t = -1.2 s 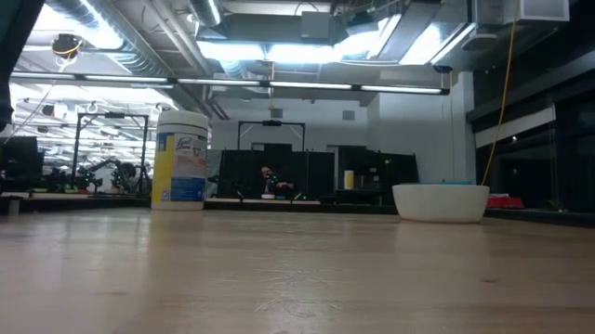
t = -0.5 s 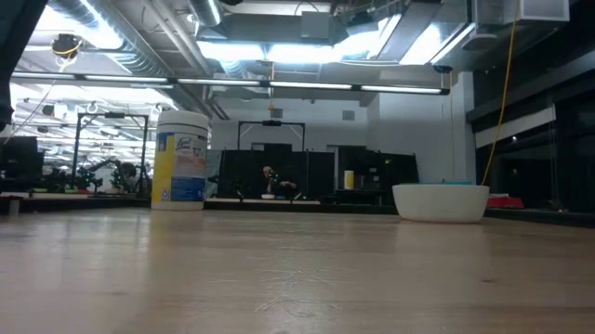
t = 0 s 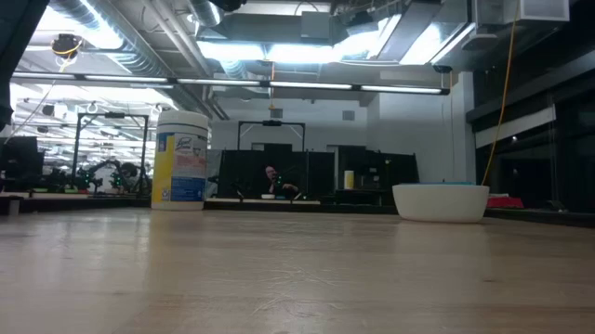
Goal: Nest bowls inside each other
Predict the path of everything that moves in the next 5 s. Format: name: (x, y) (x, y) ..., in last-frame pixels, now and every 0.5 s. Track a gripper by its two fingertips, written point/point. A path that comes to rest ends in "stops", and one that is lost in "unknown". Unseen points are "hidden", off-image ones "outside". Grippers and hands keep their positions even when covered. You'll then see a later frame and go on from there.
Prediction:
purple bowl: hidden hidden hidden (396, 117) (428, 130) (432, 142) (424, 159) (436, 173) (437, 184) (437, 193) (437, 195)
robot's left gripper: outside outside outside (294, 52)/(290, 43) (287, 69)/(286, 66) (287, 67)/(286, 64) (288, 67)/(286, 64) (288, 67)/(287, 64) (288, 67)/(287, 64) (288, 67)/(287, 64) outside
robot's right gripper: outside outside outside (369, 79)/(369, 79) (428, 114)/(429, 114) (429, 139)/(429, 139) (423, 155)/(423, 155) (433, 170)/(433, 170) (435, 174)/(436, 175) (436, 167)/(439, 168) (369, 19)/(377, 30)

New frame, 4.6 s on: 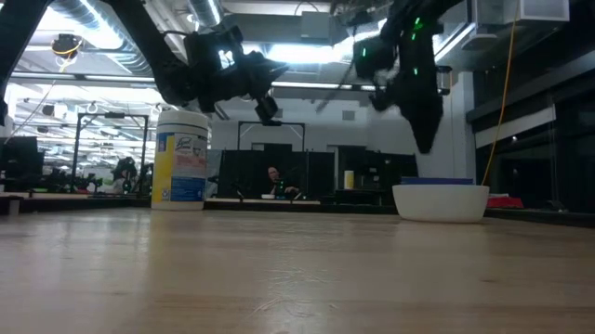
robot's left gripper: (288, 66)/(286, 63) outside outside outside outside outside outside outside (171, 108)/(171, 107) (173, 123)/(173, 123) unknown
robot's right gripper: (426, 154)/(431, 155) outside outside outside outside outside (488, 5)/(482, 14) (455, 84)/(453, 89) (456, 89)/(453, 94) (449, 119)/(448, 121) unknown

